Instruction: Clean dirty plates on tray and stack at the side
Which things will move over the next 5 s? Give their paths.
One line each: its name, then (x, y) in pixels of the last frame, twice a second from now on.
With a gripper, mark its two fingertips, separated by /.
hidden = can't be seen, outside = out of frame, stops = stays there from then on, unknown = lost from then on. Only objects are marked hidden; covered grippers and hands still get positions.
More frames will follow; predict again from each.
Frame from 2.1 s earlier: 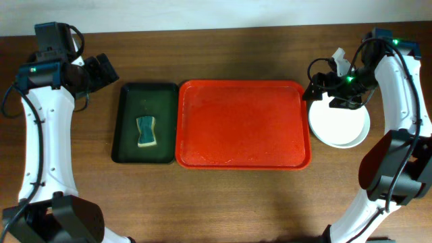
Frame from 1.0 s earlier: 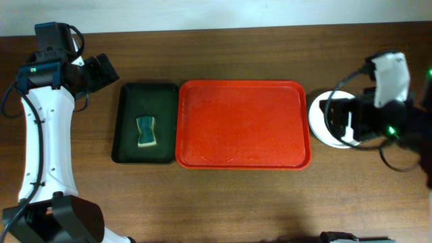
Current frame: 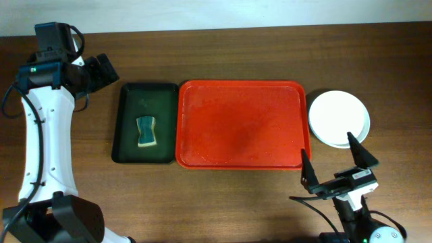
robot's left gripper: (79, 91)/(111, 73) (79, 91)/(111, 73) (79, 91)/(111, 73) (79, 91)/(111, 73) (79, 91)/(111, 73) (84, 91)/(116, 74) (152, 81)/(189, 77) (135, 77)/(178, 73) (114, 104)/(154, 98) (95, 124)/(133, 122) (98, 144)/(133, 144)
robot's right gripper: (308, 142)/(349, 130) (292, 147)/(325, 140) (296, 147)/(330, 143) stops

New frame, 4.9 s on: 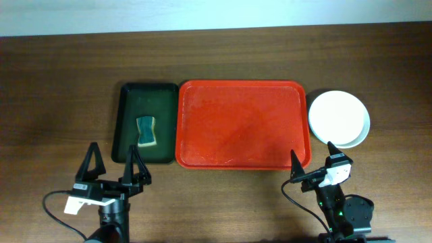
robot's left gripper: (96, 142)/(131, 143) (107, 157)/(138, 148) (102, 157)/(138, 151) stops

